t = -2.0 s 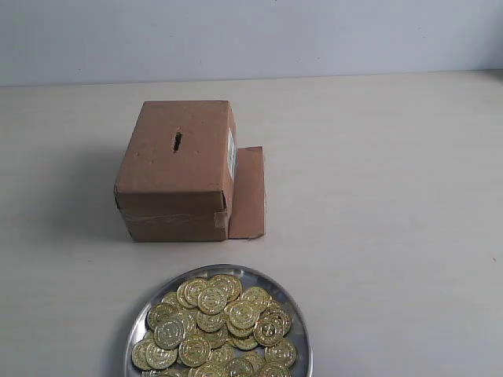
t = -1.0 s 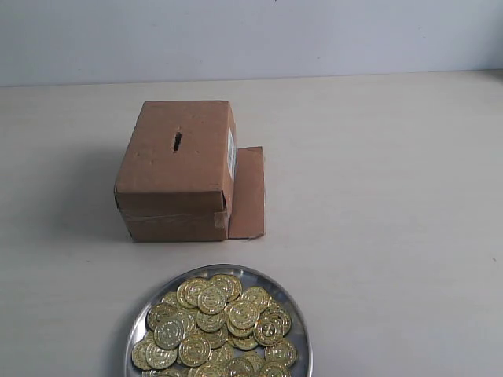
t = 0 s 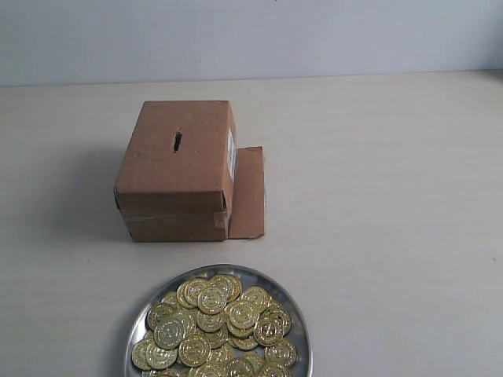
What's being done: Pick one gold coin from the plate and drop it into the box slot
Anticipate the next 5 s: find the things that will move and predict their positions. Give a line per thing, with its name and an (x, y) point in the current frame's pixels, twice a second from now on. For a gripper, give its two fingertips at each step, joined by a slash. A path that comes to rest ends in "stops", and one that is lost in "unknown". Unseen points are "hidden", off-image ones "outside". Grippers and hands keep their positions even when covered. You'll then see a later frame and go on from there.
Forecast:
robot's right gripper: outside (493, 134)/(493, 134) (392, 118)/(393, 118) (316, 186)/(317, 186) (323, 271)/(323, 270) (269, 313)/(269, 312) (227, 316)/(229, 302) (227, 349)/(235, 290) (242, 343)/(247, 287) (237, 340)/(242, 284) (235, 343)/(243, 288)

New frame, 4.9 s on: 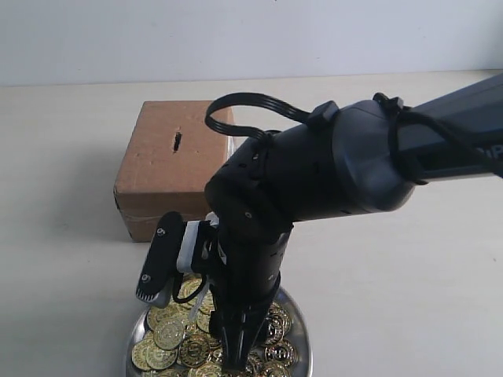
robot's right gripper: (235, 341)/(242, 286) (238, 351)/(245, 300) (239, 344)/(244, 307) (238, 333)/(242, 308) (238, 317)/(239, 314) (231, 312)/(231, 309) (227, 315)/(229, 302) (223, 316)/(226, 296) (224, 306)/(224, 305) (224, 306)/(224, 305) (227, 319)/(233, 297)

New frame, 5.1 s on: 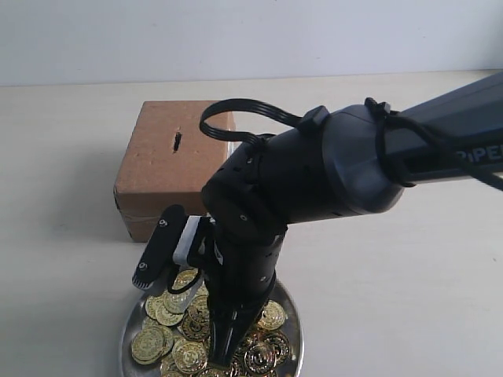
robot's right gripper: (231, 321)/(237, 299) (240, 327)/(248, 305) (246, 317)/(246, 316) (217, 270)/(218, 269) (127, 167)/(128, 166) (131, 104)/(132, 104) (159, 112)/(160, 112) (168, 129)/(169, 129) (178, 127)/(179, 127) (175, 134)/(176, 134) (157, 133)/(187, 135)

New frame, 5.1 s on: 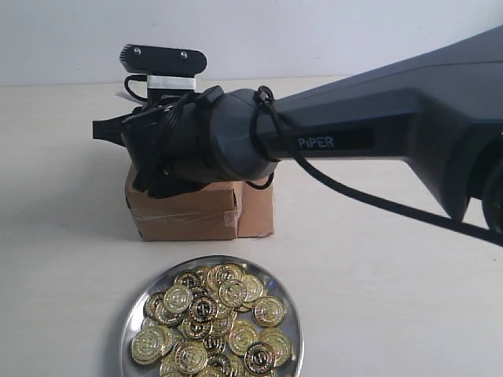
robot's right gripper: (153, 128)/(187, 129) (156, 70)/(158, 70) outside outside outside outside outside outside outside outside outside

